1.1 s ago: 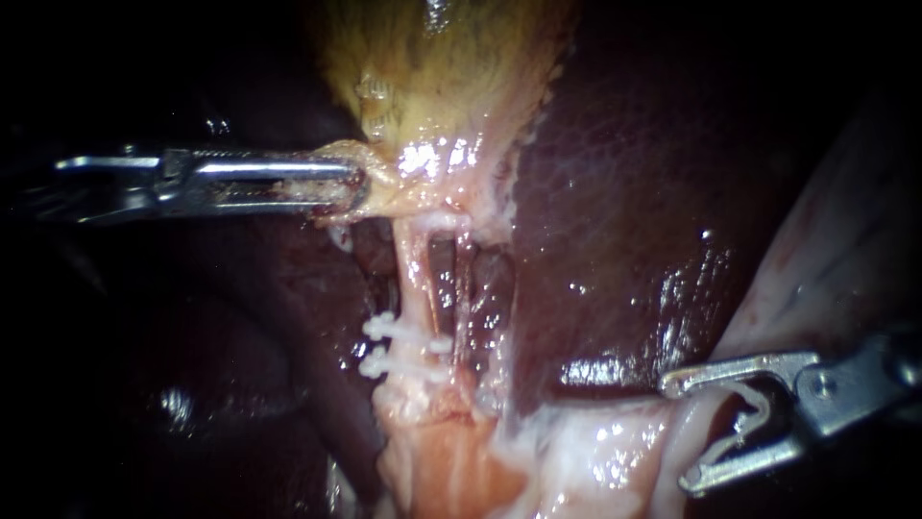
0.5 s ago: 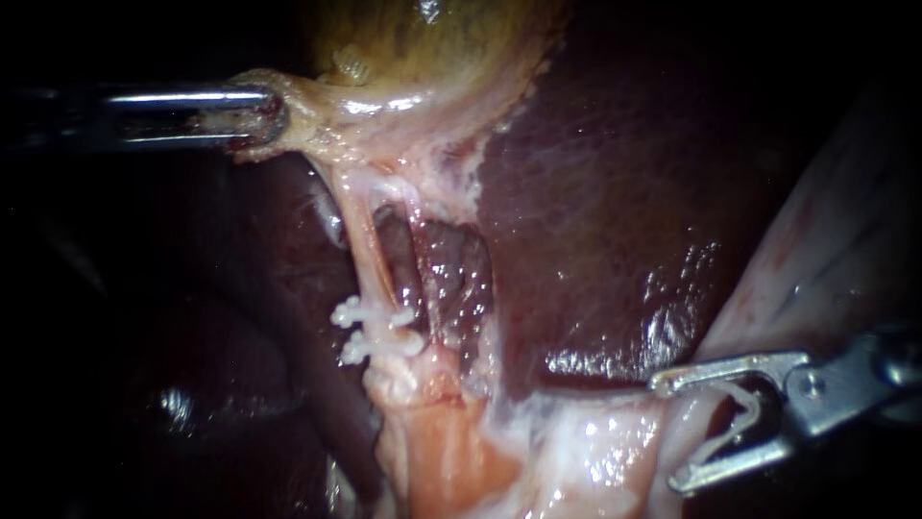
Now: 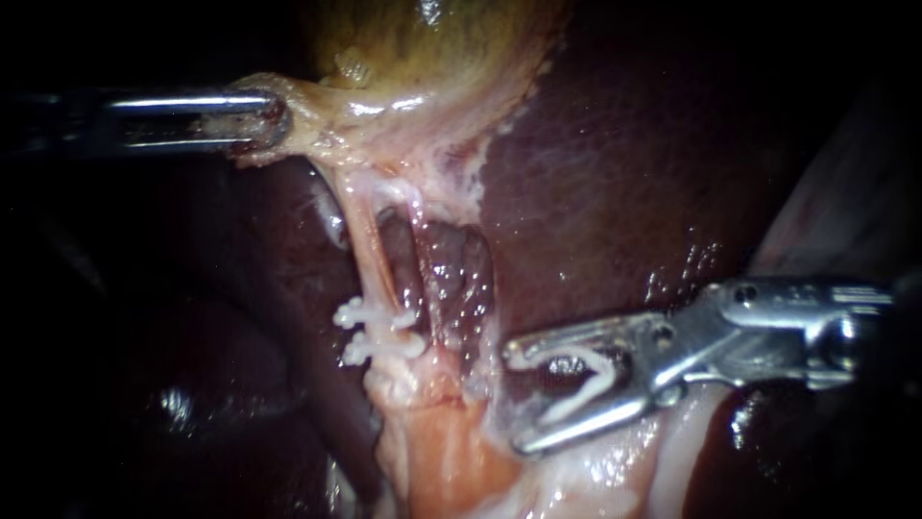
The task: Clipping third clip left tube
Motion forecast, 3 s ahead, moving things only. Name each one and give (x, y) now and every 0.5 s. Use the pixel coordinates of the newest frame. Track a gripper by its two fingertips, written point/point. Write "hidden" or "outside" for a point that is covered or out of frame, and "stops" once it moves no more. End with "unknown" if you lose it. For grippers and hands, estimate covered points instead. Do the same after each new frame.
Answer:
white surgical clip: (565, 391) (451, 298) (428, 263) (382, 251) (358, 238) (356, 231) (354, 225)
right gripper: (506, 353)/(516, 448) (399, 264)/(393, 347) (387, 230)/(373, 308) (343, 216)/(322, 290) (310, 208)/(294, 272) (306, 209)/(296, 254) (303, 210)/(298, 235)

